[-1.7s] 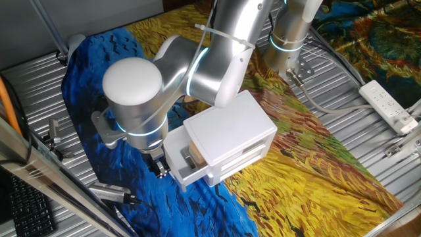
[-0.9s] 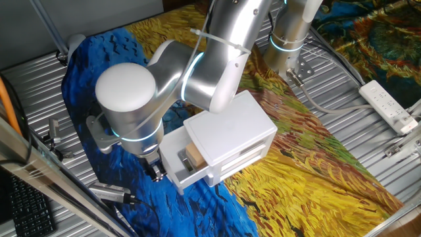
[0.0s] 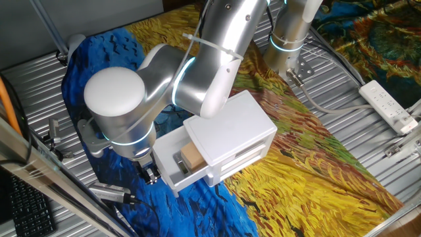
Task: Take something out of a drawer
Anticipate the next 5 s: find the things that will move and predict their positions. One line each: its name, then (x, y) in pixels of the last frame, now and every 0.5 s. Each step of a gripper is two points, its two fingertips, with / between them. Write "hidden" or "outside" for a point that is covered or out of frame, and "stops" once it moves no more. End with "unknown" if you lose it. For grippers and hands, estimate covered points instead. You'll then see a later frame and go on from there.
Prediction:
white plastic drawer: (189, 155) (186, 157) (183, 158) stops
gripper: (150, 178)/(147, 172) (146, 179)/(143, 173) (143, 181)/(140, 175) (142, 182)/(139, 176) (142, 182)/(138, 176) (142, 182)/(138, 176) (142, 182)/(138, 176) (142, 183)/(138, 175) (142, 185)/(136, 174) (140, 184)/(133, 173) (146, 183)/(136, 166)

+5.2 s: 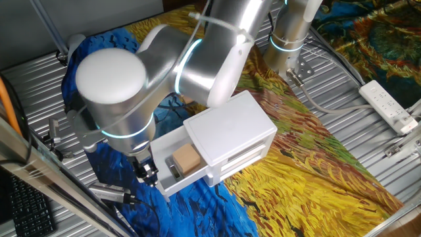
gripper: (151, 180)/(140, 162) (166, 165)/(155, 148) (169, 164)/(158, 148) (169, 165)/(158, 148) (170, 163)/(159, 147) (170, 165)/(158, 149) (177, 171)/(167, 154) (179, 167)/(168, 151) (185, 165)/(170, 144) (188, 166)/(173, 145) (188, 166)/(174, 146)

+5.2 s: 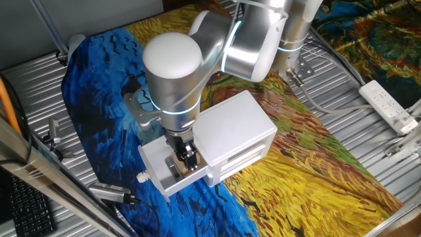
wooden block: (187, 159) (187, 159) (187, 159) (187, 159) (187, 159) (187, 159) (185, 159) (181, 159) (177, 159) (173, 153) (168, 141)
gripper: (188, 166)/(174, 145) (190, 165)/(176, 145) (191, 166)/(177, 145) (191, 167)/(177, 146) (191, 167)/(178, 147) (189, 165)/(179, 149) (188, 165)/(179, 151) (184, 167)/(175, 152) (180, 166)/(171, 150) (176, 160)/(166, 145) (172, 146)/(162, 131)

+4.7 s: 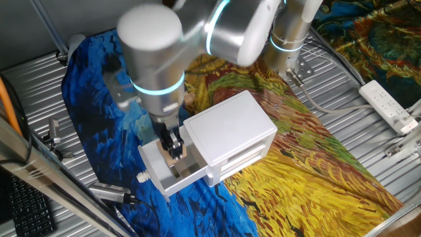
wooden block: (172, 150) (166, 135) (164, 118) (162, 101) (164, 105) (166, 109) (167, 114) (168, 116) stops
gripper: (174, 155)/(165, 140) (169, 139)/(159, 124) (163, 115)/(153, 101) (164, 104)/(154, 92) (165, 108)/(156, 96) (168, 112)/(160, 101) (169, 118)/(161, 106) stops

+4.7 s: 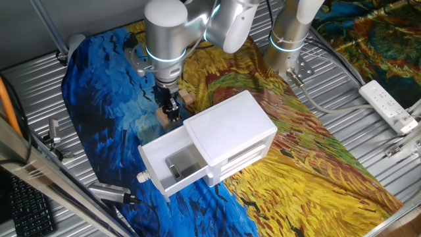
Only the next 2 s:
wooden block: (168, 117) (167, 120) (166, 124) stops

